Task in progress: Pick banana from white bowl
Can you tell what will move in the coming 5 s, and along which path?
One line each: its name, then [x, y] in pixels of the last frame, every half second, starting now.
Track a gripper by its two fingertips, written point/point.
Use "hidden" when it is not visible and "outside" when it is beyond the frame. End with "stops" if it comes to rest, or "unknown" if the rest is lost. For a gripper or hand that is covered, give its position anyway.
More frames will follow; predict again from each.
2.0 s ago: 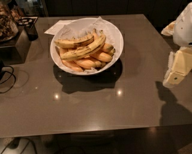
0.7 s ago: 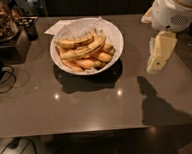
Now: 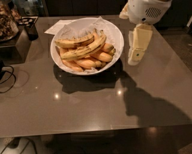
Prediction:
robot gripper: [132, 63]/[122, 17] [125, 61]/[113, 18] [120, 59]/[106, 18] [116, 57]/[100, 18] [112, 56]/[95, 18] [107, 55]/[91, 19] [103, 54]/[89, 21] [102, 54]/[88, 23] [101, 54]/[88, 25] [100, 54]/[88, 27] [99, 53]/[89, 31]

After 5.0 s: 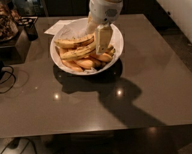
long spotted banana: [86, 50] [86, 50] [86, 50] [86, 50] [86, 50] [86, 50] [86, 51] [86, 51] [87, 52] [87, 48] [89, 45]
robot gripper: [99, 53]/[89, 31] [100, 54]/[91, 33] [100, 54]/[91, 35] [99, 57]/[90, 39] [99, 57]/[91, 40] [99, 58]/[92, 42] [97, 56]/[92, 43] [97, 55]/[92, 45] [97, 56]/[93, 47] [96, 53]/[93, 43] [98, 50]/[95, 40]

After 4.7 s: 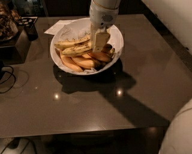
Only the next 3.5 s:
long spotted banana: [88, 46] [89, 44] [91, 42] [87, 38] [82, 35] [81, 37] [81, 37] [83, 38]
robot gripper: [96, 51]/[93, 42] [99, 50]/[96, 39] [101, 48]/[98, 37] [95, 45]/[93, 34] [89, 43]/[87, 31] [88, 45]/[87, 32] [89, 46]/[87, 33] [90, 48]/[88, 34]

